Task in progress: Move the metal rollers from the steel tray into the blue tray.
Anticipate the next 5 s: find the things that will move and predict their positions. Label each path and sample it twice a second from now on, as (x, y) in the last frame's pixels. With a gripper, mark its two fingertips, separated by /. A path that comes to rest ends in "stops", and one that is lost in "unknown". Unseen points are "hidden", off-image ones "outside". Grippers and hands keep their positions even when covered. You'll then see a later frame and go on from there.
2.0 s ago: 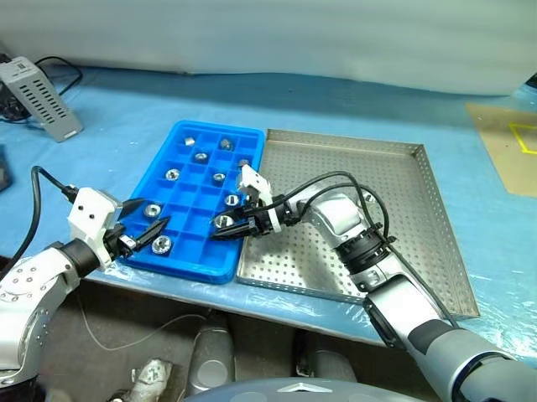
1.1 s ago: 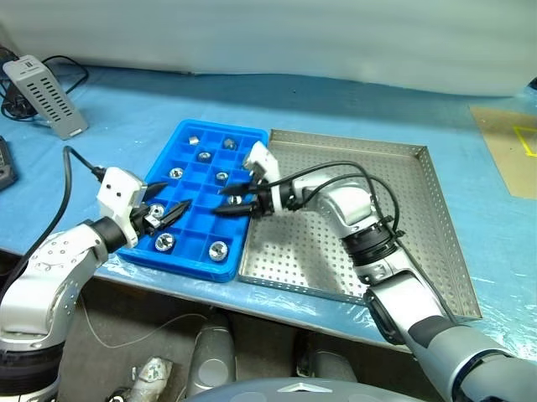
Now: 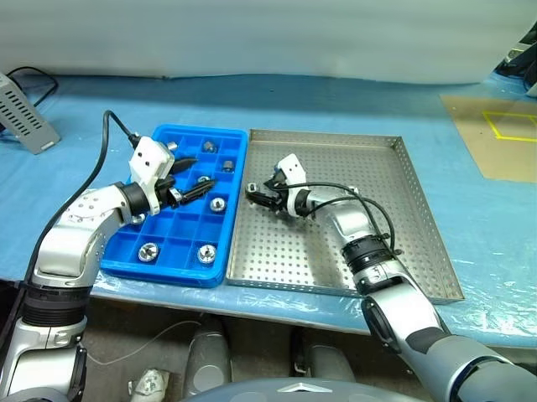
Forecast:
metal roller: (206, 254) (206, 254) (206, 254) (207, 253) (216, 250) (219, 249) (218, 249) (225, 247) (243, 243) (249, 241) (231, 245)
metal roller: (253, 189) (249, 183) (244, 174) (225, 167) (202, 170) (195, 176) (195, 178) (192, 180) (188, 173) (191, 167) (193, 165)
metal roller: (351, 194) (351, 194) (351, 194) (353, 195) (365, 200) (368, 201) (368, 200) (377, 204) (403, 217) (412, 221) (387, 208)
left gripper: (198, 159)/(216, 180) (196, 163)/(213, 183) (190, 163)/(208, 184) (169, 167)/(189, 188) (127, 175)/(154, 192) (117, 175)/(147, 191) (123, 178)/(152, 193) (117, 197)/(148, 210) (106, 213)/(140, 222) (119, 200)/(151, 212) (140, 185)/(169, 198)
right gripper: (263, 183)/(246, 194) (255, 177)/(241, 188) (249, 170)/(236, 180) (230, 163)/(217, 174) (207, 166)/(194, 178) (200, 172)/(188, 184) (200, 174)/(189, 186) (198, 175)/(185, 188) (194, 169)/(182, 182) (196, 163)/(184, 175) (199, 161)/(188, 174)

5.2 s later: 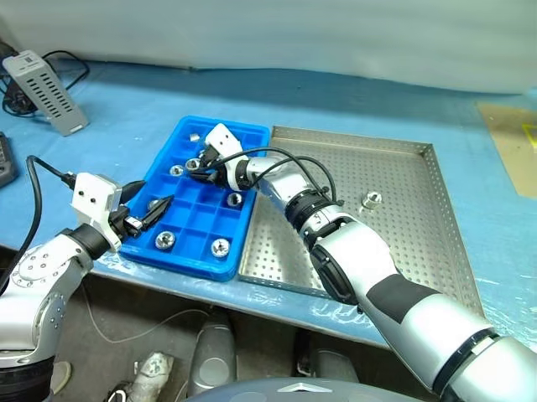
metal roller: (220, 247) (219, 247) (219, 247) (220, 246) (211, 247) (206, 250) (200, 252) (196, 255) (202, 254) (207, 252) (214, 250)
metal roller: (193, 165) (188, 165) (189, 186) (190, 191) hidden hidden hidden hidden hidden hidden (182, 197)
metal roller: (372, 200) (369, 199) (369, 199) (370, 199) hidden hidden hidden hidden hidden hidden (194, 203)
left gripper: (146, 181)/(174, 195) (138, 188)/(165, 203) (137, 188)/(164, 202) (143, 182)/(169, 197) (221, 157)/(237, 177) (232, 160)/(248, 180) (243, 163)/(258, 184) (248, 168)/(262, 188) (204, 178)/(223, 198) (161, 188)/(183, 208) (127, 199)/(153, 218)
right gripper: (199, 161)/(188, 173) (195, 161)/(181, 173) (194, 170)/(180, 190) (196, 157)/(178, 179) (271, 164)/(250, 180) (291, 170)/(274, 182) (312, 177)/(297, 184) (328, 182)/(320, 185) (280, 187)/(271, 194) (232, 191)/(221, 203) (193, 198)/(181, 214)

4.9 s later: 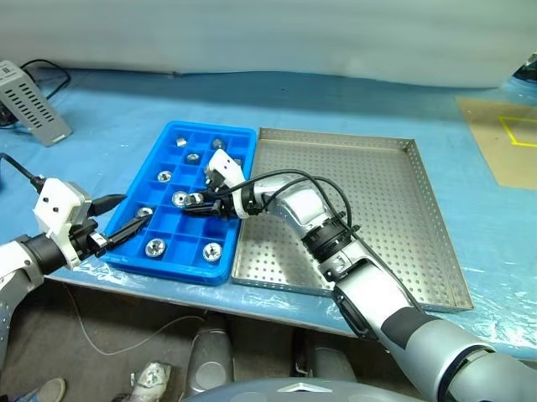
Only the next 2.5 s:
metal roller: (212, 251) (215, 250) (216, 249) (209, 252) (201, 255) (198, 256)
metal roller: (193, 200) (194, 217) (200, 219) (193, 222) (183, 226) (180, 227)
left gripper: (127, 196)/(152, 215) (130, 196)/(155, 216) (172, 173)/(192, 194) (207, 164)/(225, 184) (235, 161)/(253, 180) (246, 157)/(263, 176)
right gripper: (193, 195)/(182, 210) (188, 202)/(176, 224) (233, 160)/(220, 177) (286, 156)/(269, 168) (326, 161)/(305, 168) (341, 160)/(318, 165)

